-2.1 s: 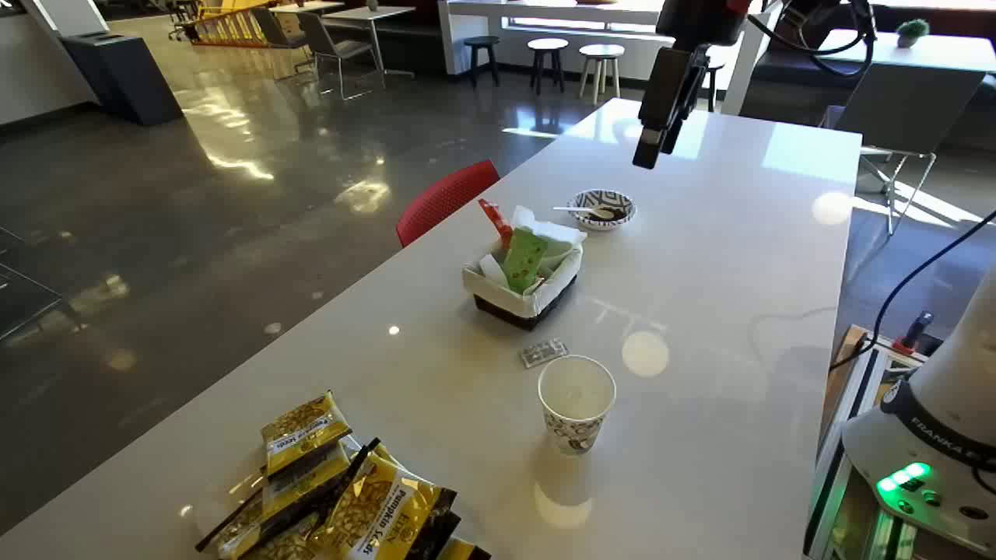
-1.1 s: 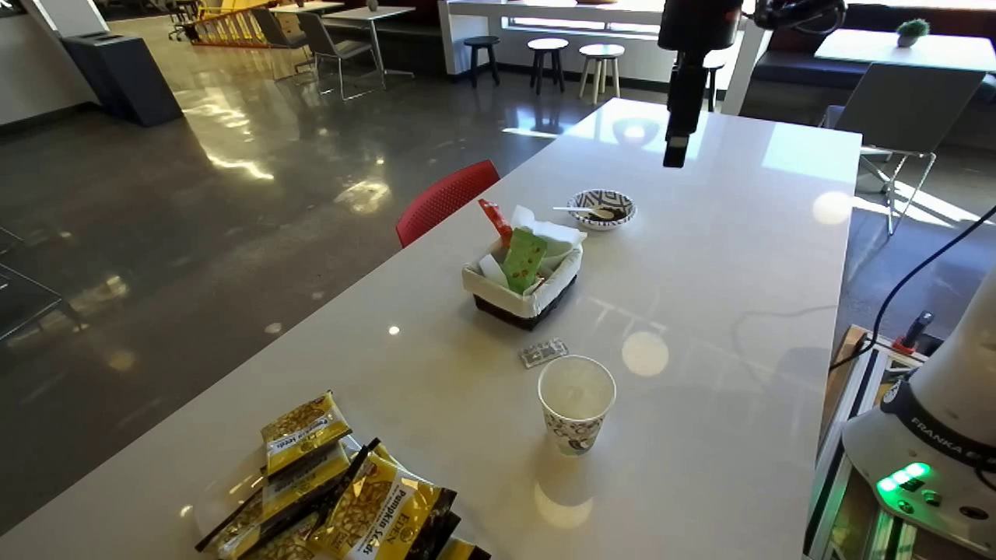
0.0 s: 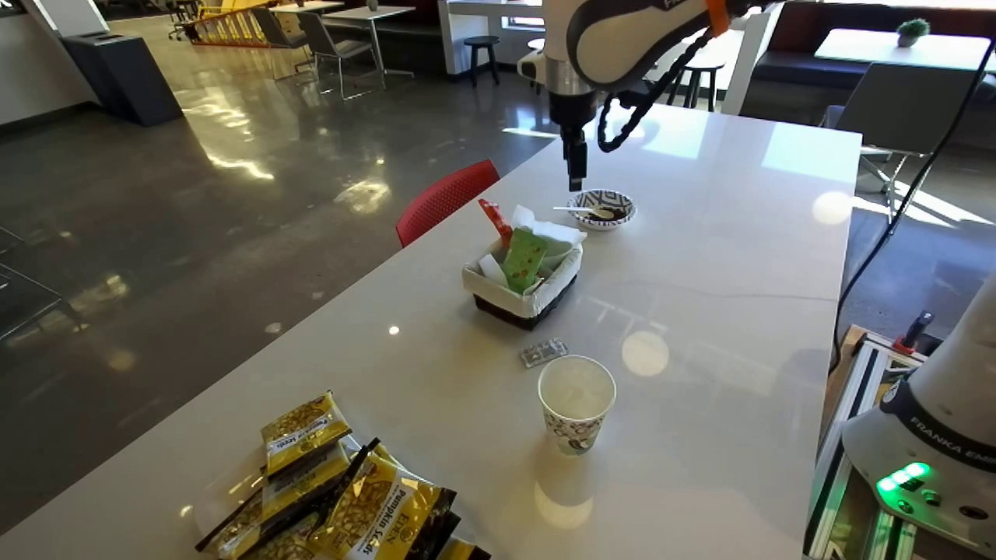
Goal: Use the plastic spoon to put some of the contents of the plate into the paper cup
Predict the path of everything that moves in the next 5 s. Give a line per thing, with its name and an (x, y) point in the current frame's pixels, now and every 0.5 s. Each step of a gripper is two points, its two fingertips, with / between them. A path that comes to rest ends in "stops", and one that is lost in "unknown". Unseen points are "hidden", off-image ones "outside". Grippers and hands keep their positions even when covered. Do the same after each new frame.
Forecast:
white plastic spoon: (588, 210) (588, 210) (588, 210) (588, 210) (588, 210) (588, 210) (587, 211) (584, 209) (579, 203) (573, 198) (572, 192)
gripper: (569, 160)/(576, 189) (574, 165)/(579, 193) (589, 170)/(594, 196) (585, 182)/(590, 206) (581, 192)/(584, 209) (583, 197)/(587, 210) (583, 204)/(587, 215) (584, 212)/(587, 220) (579, 208)/(580, 212) (570, 197)/(569, 201) (571, 190)/(569, 193)

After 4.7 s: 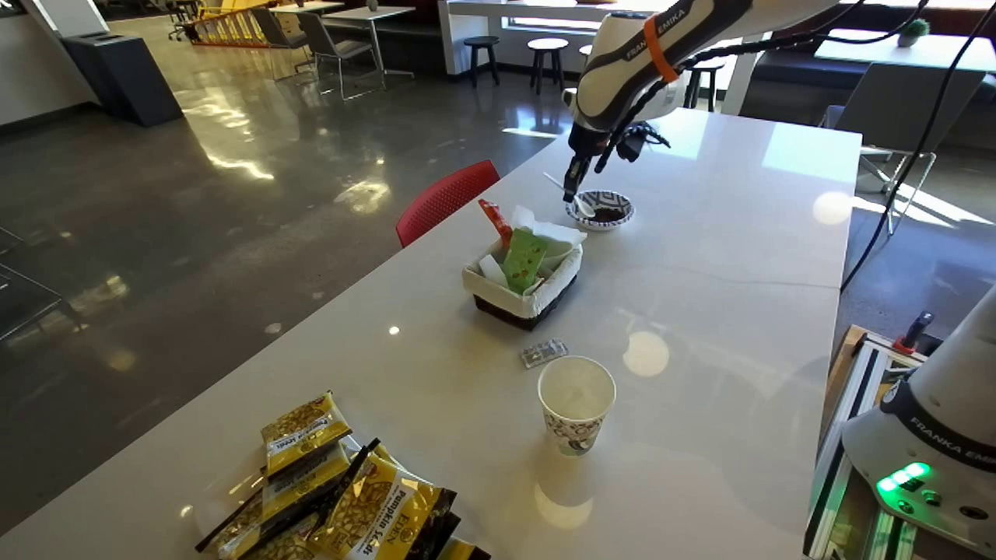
white plastic spoon: (571, 196) (573, 191) (573, 187) (570, 190) (567, 194) (568, 194) (570, 196) (574, 199) (580, 202) (587, 206) (590, 210)
gripper: (570, 198)/(568, 201) (573, 190)/(570, 193) (572, 185)/(569, 188) (568, 189)/(565, 192) (564, 194)/(561, 197) (565, 197)/(562, 199) (570, 199)/(567, 202) (573, 204)/(571, 207) (582, 208)/(580, 211) (587, 210)/(585, 214) (592, 217)/(590, 221)

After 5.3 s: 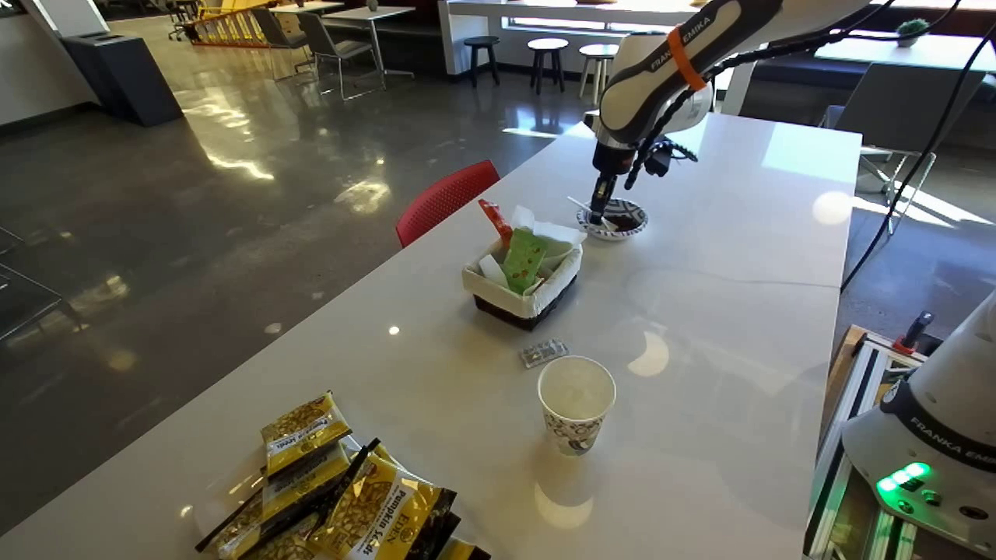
white plastic spoon: (593, 213) (601, 216) (608, 208) (619, 203) (629, 198) (620, 189) (601, 184) (587, 188) (580, 187) (569, 197) (554, 213)
gripper: (597, 220)/(595, 223) (607, 222)/(606, 225) (613, 215)/(612, 217) (622, 205)/(620, 207) (630, 203)/(628, 205) (621, 193)/(617, 195) (602, 188)/(597, 191) (587, 193)/(582, 196) (585, 192)/(580, 195) (570, 199)/(564, 203) (555, 217)/(548, 222)

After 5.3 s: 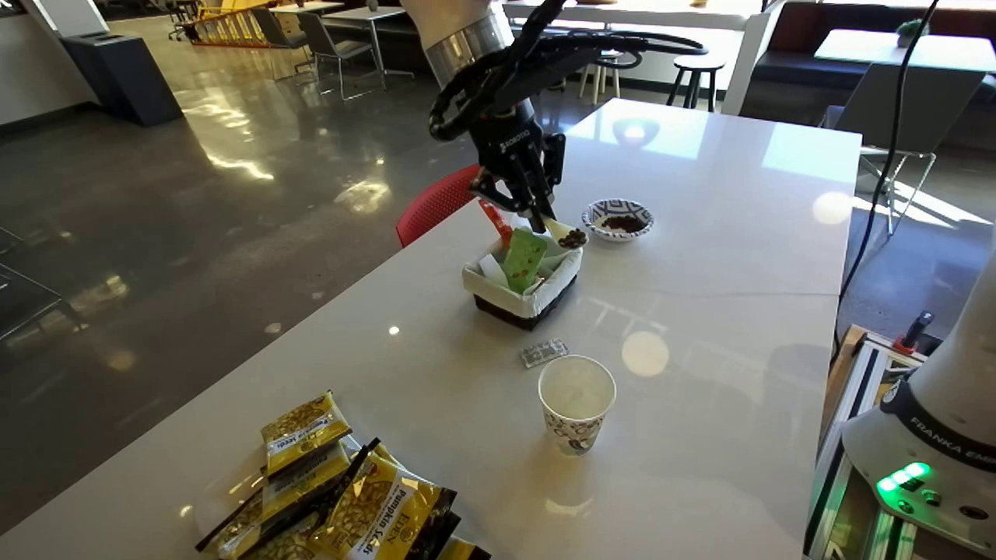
white plastic spoon: (546, 222) (531, 236) (521, 233) (509, 241) (496, 265) (495, 300) (502, 321) (509, 324) (512, 326) (516, 335) (512, 347)
gripper: (550, 224)/(543, 230) (527, 240)/(520, 245) (524, 229)/(517, 234) (512, 236)/(506, 242) (496, 262)/(489, 269) (493, 292)/(487, 300) (509, 320)/(502, 328) (511, 318)/(504, 326) (511, 318)/(504, 326) (516, 326)/(509, 335) (505, 340)/(499, 349)

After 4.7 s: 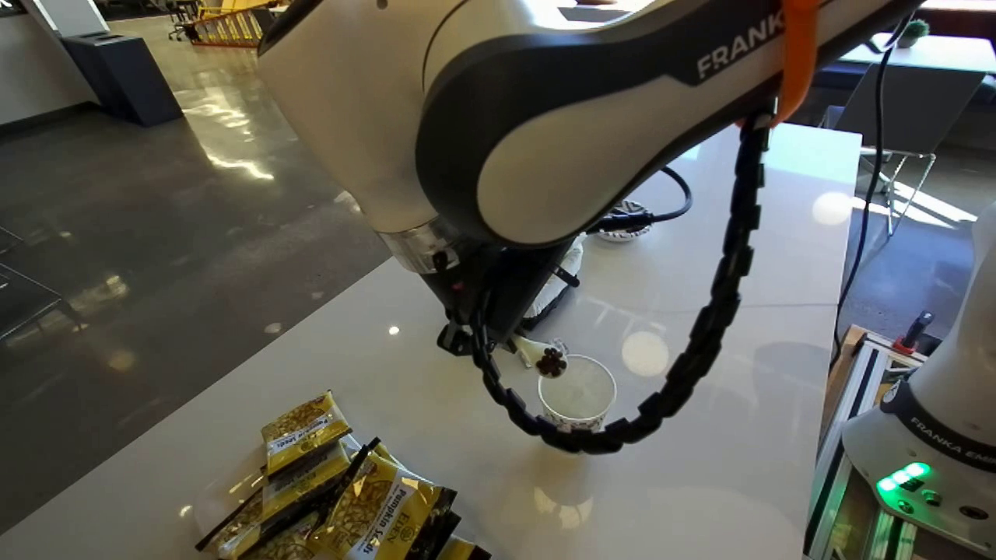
white plastic spoon: (518, 342) (510, 349) (515, 351) (521, 353) (521, 359) (524, 358) (530, 349) (536, 340) (542, 333) (548, 327) (554, 322)
gripper: (516, 334)/(510, 343) (500, 342)/(494, 351) (512, 346)/(507, 355) (512, 351)/(507, 360) (510, 356)/(504, 365) (521, 355)/(515, 363) (523, 342)/(518, 351) (529, 325)/(523, 334) (527, 328)/(522, 337) (524, 329)/(518, 338) (539, 310)/(532, 318)

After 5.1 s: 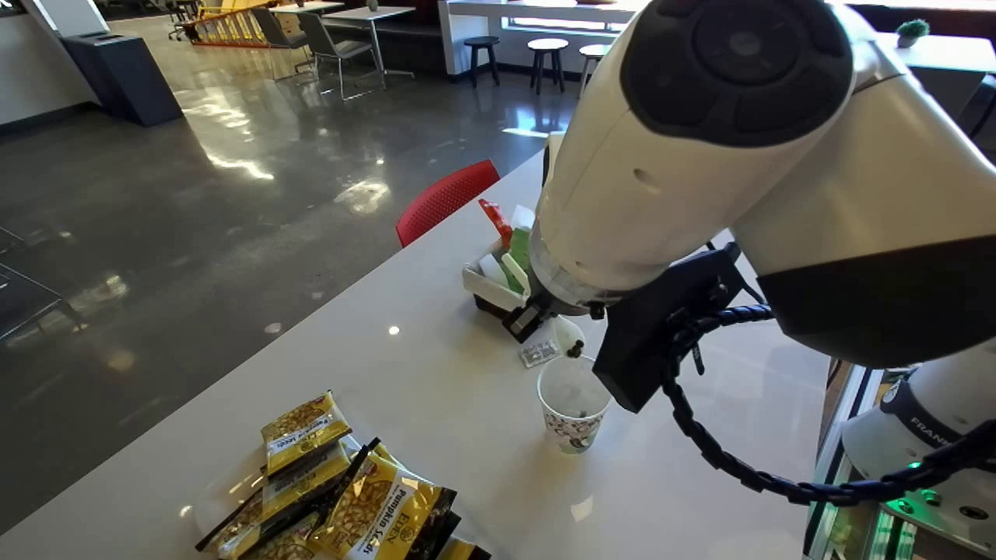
white plastic spoon: (556, 320) hidden hidden hidden hidden hidden (598, 227) (602, 222) (606, 211) (596, 193) (588, 179)
gripper: (545, 304)/(537, 312) (558, 295)/(550, 302) (561, 299)/(552, 305) (555, 311)/(545, 316) (549, 311)/(539, 317) (547, 296)/(538, 301) (580, 240)/(572, 246) (606, 213)/(600, 219) (604, 207)/(599, 212) (606, 184)/(603, 188) (584, 179)/(580, 182)

